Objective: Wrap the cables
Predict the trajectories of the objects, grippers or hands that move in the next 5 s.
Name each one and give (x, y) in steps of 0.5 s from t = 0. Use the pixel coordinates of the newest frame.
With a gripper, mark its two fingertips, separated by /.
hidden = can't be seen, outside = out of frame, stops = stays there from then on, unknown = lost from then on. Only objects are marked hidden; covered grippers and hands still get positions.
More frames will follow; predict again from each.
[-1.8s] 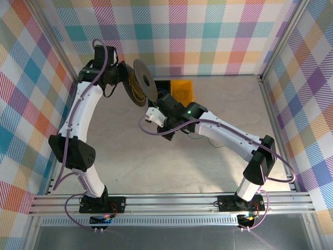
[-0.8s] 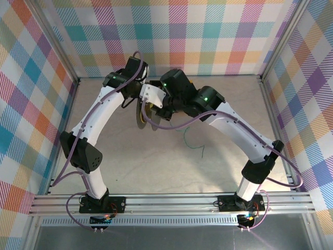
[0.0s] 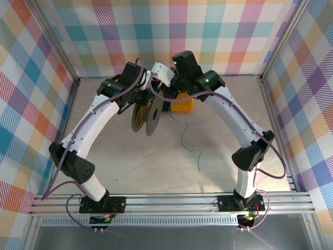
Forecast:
grey spool with yellow wire: (147, 113) (148, 108) (148, 107) (145, 109) (143, 111) (146, 111) (147, 109) (148, 108) (148, 108) (147, 101) (144, 95)
thin green cable: (182, 125) (185, 126) (187, 125) (187, 124) (173, 102) (173, 100) (176, 102) (178, 104) (181, 105) (182, 105) (177, 107)
robot's left gripper: (143, 94)/(144, 95) (142, 92)/(144, 92) (141, 90)/(143, 90) (140, 92)/(141, 92) (138, 93)/(139, 94) (142, 92)/(143, 93) (142, 93)/(143, 93) (142, 90)/(143, 90) (142, 92)/(144, 92) (140, 92)/(141, 92) (129, 69)/(130, 68)
robot's right gripper: (163, 84)/(163, 83) (167, 82)/(167, 82) (168, 85)/(169, 83) (168, 93)/(175, 85) (173, 97)/(181, 86) (189, 118)/(198, 108) (188, 119)/(196, 111) (187, 118)/(192, 113) (192, 110)/(193, 110) (198, 109)/(198, 109) (193, 126)/(193, 126)

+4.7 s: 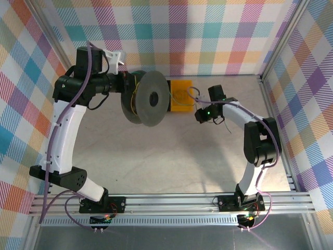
grey spool with yellow wire: (146, 98) (143, 93) (139, 88) (141, 91) (149, 106) (153, 115) (156, 117) (155, 113) (155, 109) (155, 112) (155, 115)
thin green cable: (182, 105) (174, 108) (165, 112) (161, 112) (164, 107) (175, 96) (179, 97) (174, 99) (173, 96) (172, 91) (171, 89)
robot's left gripper: (133, 80)/(134, 81) (124, 67)/(125, 66) (116, 68)/(117, 67) (126, 77)/(128, 77) (143, 88)/(144, 89) (149, 98)/(150, 98) (153, 101)/(155, 101) (148, 91)/(150, 92) (148, 91)/(149, 92) (149, 93)/(150, 93) (149, 98)/(150, 98)
robot's right gripper: (199, 117)/(199, 117) (188, 130)/(188, 130) (179, 141)/(179, 141) (162, 131)/(162, 130) (155, 105)/(155, 104) (174, 85)/(175, 84) (178, 88)/(178, 88) (179, 98)/(180, 98) (180, 100)/(184, 97) (184, 96)/(196, 89) (199, 103)/(213, 96)

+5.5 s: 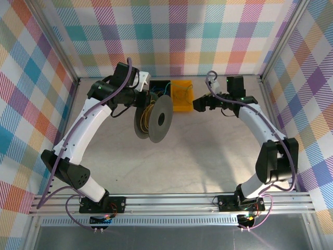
grey spool with yellow wire: (153, 117) (153, 117) (155, 115) (155, 100) (152, 91) (151, 93) (149, 95) (145, 93) (145, 92) (148, 98) (151, 105)
thin green cable: (172, 92) (172, 91) (173, 93) (171, 101) (169, 106) (167, 108) (166, 111) (164, 109) (159, 109) (154, 110) (153, 107)
robot's left gripper: (147, 99)/(149, 100) (147, 100)/(148, 100) (147, 98)/(148, 98) (144, 80)/(145, 80) (136, 73)/(136, 72) (133, 75)/(134, 74) (134, 82)/(135, 81) (127, 80)/(128, 80) (129, 79)/(130, 79) (136, 82)/(138, 82) (143, 90)/(144, 90)
robot's right gripper: (193, 103)/(204, 97) (182, 101)/(188, 96) (186, 104)/(186, 104) (191, 124)/(192, 124) (189, 128)/(189, 128) (187, 129)/(187, 129) (189, 131)/(190, 131) (196, 123)/(196, 123) (191, 118)/(191, 118) (158, 127)/(158, 127) (151, 107)/(151, 107)

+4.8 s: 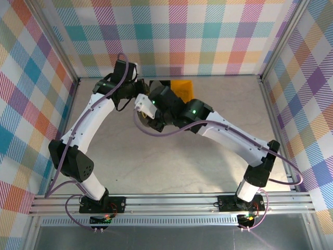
grey spool with yellow wire: (151, 104) (151, 107) (152, 111) (152, 114) (152, 114) (152, 113) (152, 113) (147, 112) (157, 102) (160, 100) (160, 100)
thin green cable: (152, 108) (154, 106) (155, 103) (156, 101) (157, 101) (157, 101) (158, 101) (147, 124) (159, 120) (163, 118) (163, 118)
robot's left gripper: (141, 88)/(143, 88) (147, 91)/(149, 91) (151, 95)/(152, 96) (150, 94)/(151, 94) (153, 91)/(154, 92) (154, 91)/(156, 92) (151, 94)/(153, 95) (144, 96)/(145, 97) (153, 78)/(155, 78) (157, 81)/(158, 82) (154, 80)/(156, 81)
robot's right gripper: (149, 114)/(149, 113) (156, 101)/(156, 101) (160, 102)/(160, 102) (164, 100)/(164, 100) (171, 95)/(172, 95) (175, 94)/(175, 94) (181, 90)/(182, 89) (186, 89)/(197, 84) (176, 133)/(185, 126) (173, 136)/(181, 131) (174, 140)/(177, 138)

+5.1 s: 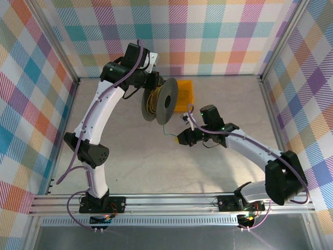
grey spool with yellow wire: (160, 100) (159, 103) (155, 108) (152, 119) (148, 121) (150, 122) (152, 123) (155, 120) (157, 120) (158, 120) (160, 120)
thin green cable: (163, 118) (160, 117) (156, 106) (158, 108) (159, 109) (159, 112) (159, 116) (161, 114) (162, 114) (162, 114) (165, 116)
robot's left gripper: (154, 81)/(156, 81) (154, 83)/(155, 83) (151, 88)/(153, 89) (150, 101)/(151, 102) (148, 102)/(149, 103) (148, 104)/(149, 105) (159, 109)/(159, 111) (161, 108)/(161, 110) (163, 108)/(163, 109) (164, 108)/(165, 109) (168, 108)/(169, 110)
robot's right gripper: (176, 139)/(176, 139) (169, 140)/(169, 140) (162, 123)/(162, 123) (168, 109)/(168, 109) (173, 106)/(173, 106) (171, 109)/(171, 109) (171, 111)/(171, 111) (171, 113)/(171, 113) (172, 112)/(172, 112) (173, 110)/(173, 110) (185, 104)/(189, 103)

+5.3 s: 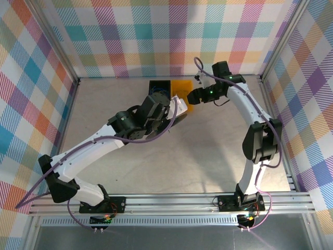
grey spool with yellow wire: (163, 119) (156, 117) (166, 125) (168, 129) (167, 130) (167, 131) (172, 131) (174, 132) (172, 138) (170, 145) (172, 147)
thin green cable: (167, 117) (161, 114) (168, 117) (170, 121) (170, 121) (170, 121) (174, 121) (175, 122) (174, 129) (171, 137) (172, 137)
robot's left gripper: (167, 105)/(168, 106) (160, 99)/(161, 100) (170, 108)/(170, 109) (171, 111)/(172, 112) (172, 111)/(173, 113) (172, 113)/(173, 114) (167, 102)/(172, 112) (150, 86)/(164, 104) (123, 95)/(144, 105) (118, 107)/(139, 113) (114, 110)/(135, 115)
robot's right gripper: (189, 101)/(197, 99) (195, 103)/(207, 94) (194, 123)/(200, 109) (189, 129)/(192, 113) (184, 133)/(185, 122) (184, 130)/(184, 129) (185, 132)/(185, 131) (187, 132)/(187, 132) (181, 134)/(182, 134) (182, 138)/(182, 138) (185, 139)/(190, 139)

